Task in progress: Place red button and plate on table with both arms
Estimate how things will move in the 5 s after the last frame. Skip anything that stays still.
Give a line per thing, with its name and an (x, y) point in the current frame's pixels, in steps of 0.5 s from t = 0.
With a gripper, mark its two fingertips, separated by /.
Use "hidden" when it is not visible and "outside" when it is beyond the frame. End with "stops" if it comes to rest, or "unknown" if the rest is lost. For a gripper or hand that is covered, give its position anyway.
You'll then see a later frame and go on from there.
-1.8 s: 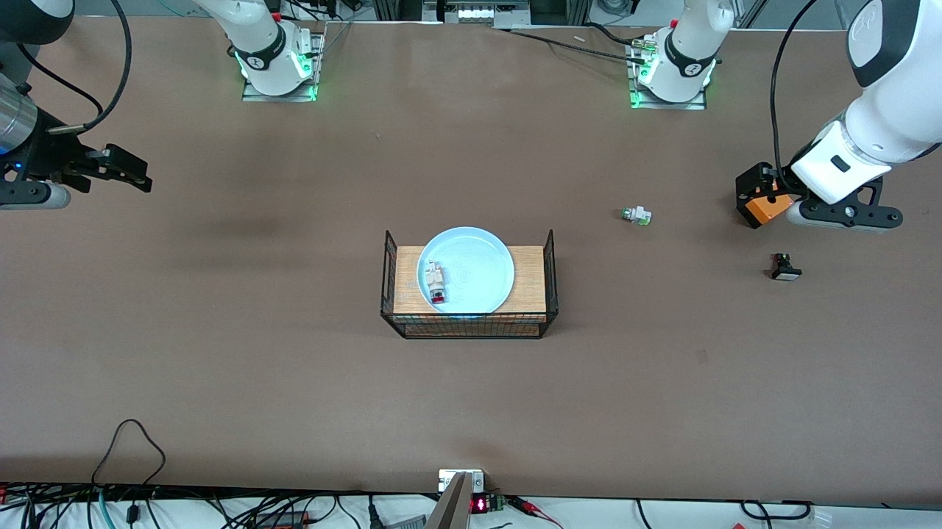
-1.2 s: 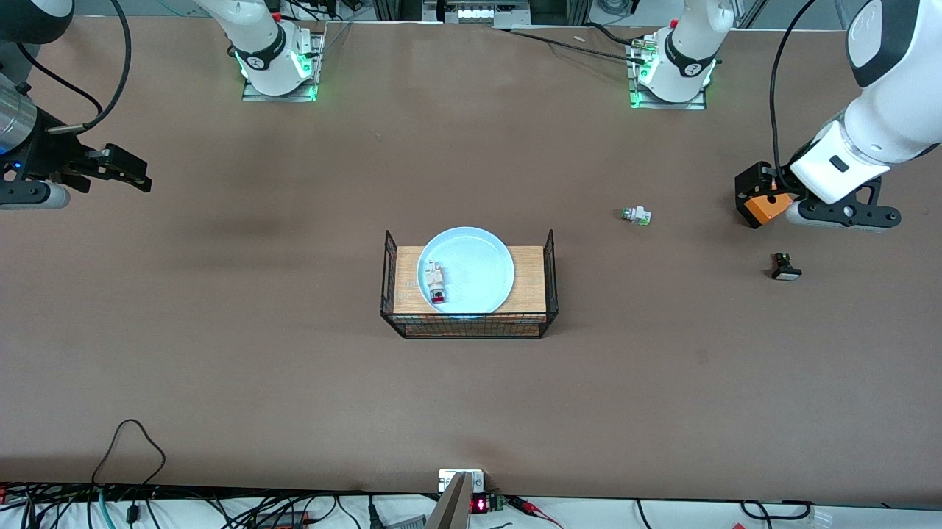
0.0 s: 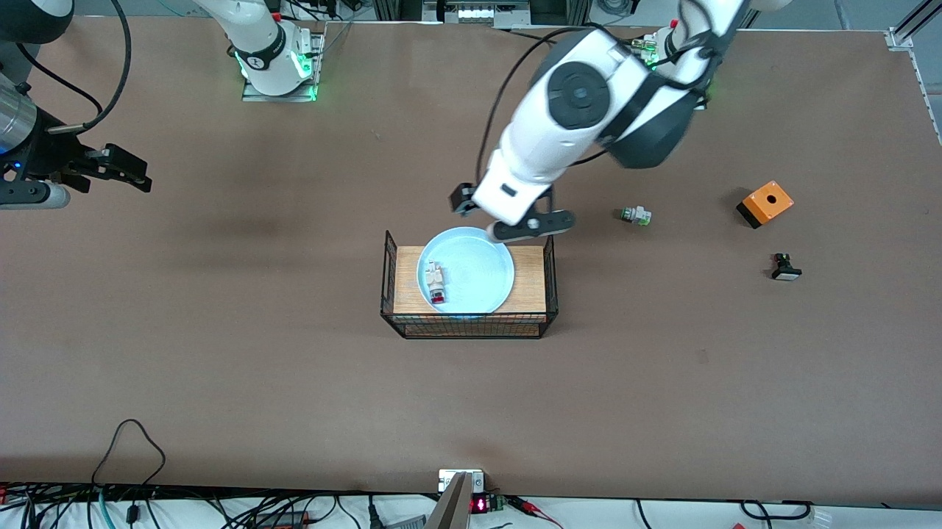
red button with white body: (436, 282) (436, 282) (436, 282) (436, 282) (440, 279) (445, 276) (501, 237) hidden hidden hidden hidden
robot's left gripper: (465, 210)/(512, 203) (424, 257)/(470, 257) (416, 276)/(460, 277) (423, 285)/(458, 284) (421, 281)/(447, 278) (427, 281)/(443, 279) (476, 233)/(494, 230) (615, 232)/(634, 231) (711, 284)/(729, 287) (706, 299)/(721, 302) (696, 294)/(719, 298)
robot's right gripper: (90, 187)/(146, 187) (90, 187)/(147, 187) (90, 187)/(147, 187) (90, 187)/(147, 187) (90, 187)/(147, 187) (90, 187)/(147, 187) (91, 187)/(147, 187) (99, 186)/(154, 187) (243, 173)/(291, 184) (365, 189)/(405, 212) (413, 215)/(440, 246)

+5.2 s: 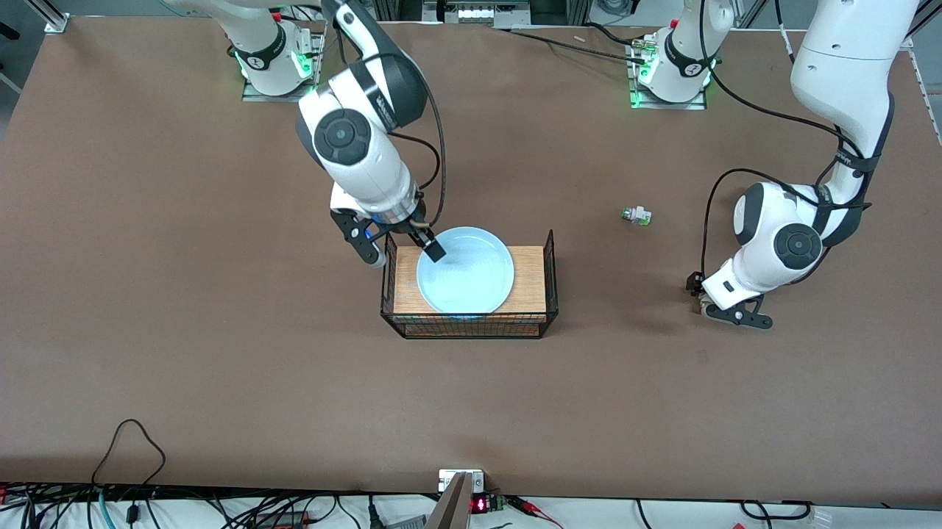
light blue plate: (465, 272) (465, 272) (466, 272) (472, 273) (466, 272) (454, 245) (398, 258) (303, 265) (269, 261) (240, 255) (249, 256)
robot's left gripper: (693, 292)/(724, 299) (706, 265)/(752, 277) (719, 229)/(772, 239) (743, 219)/(797, 223) (750, 199)/(804, 203) (752, 199)/(806, 203) (749, 198)/(803, 203) (744, 189)/(799, 195) stops
robot's right gripper: (410, 222)/(436, 254) (420, 235)/(443, 268) (426, 241)/(443, 265) (431, 251)/(436, 258) (435, 240)/(436, 241) (422, 206)/(422, 207) (363, 216)/(364, 217) (260, 237)/(261, 238) (175, 241)/(176, 241) (186, 249)/(187, 249) (210, 258)/(211, 257)

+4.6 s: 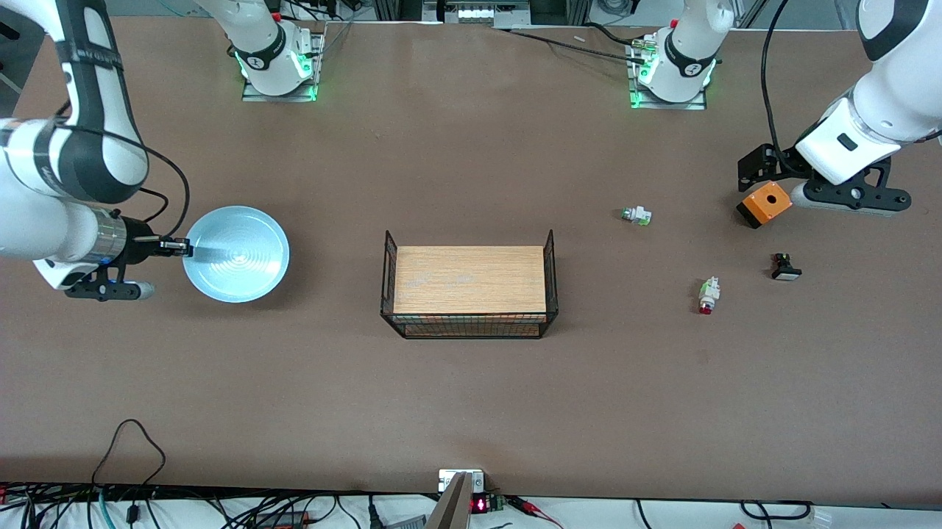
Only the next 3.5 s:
light blue plate: (235, 254) (252, 256) (262, 257) stops
robot's right gripper: (187, 251)/(188, 251) (214, 258)/(215, 258) (208, 259)/(220, 259) (200, 251)/(238, 254) (156, 232)/(203, 238) (66, 228)/(121, 235) (72, 210)/(127, 214) (57, 185)/(115, 189)

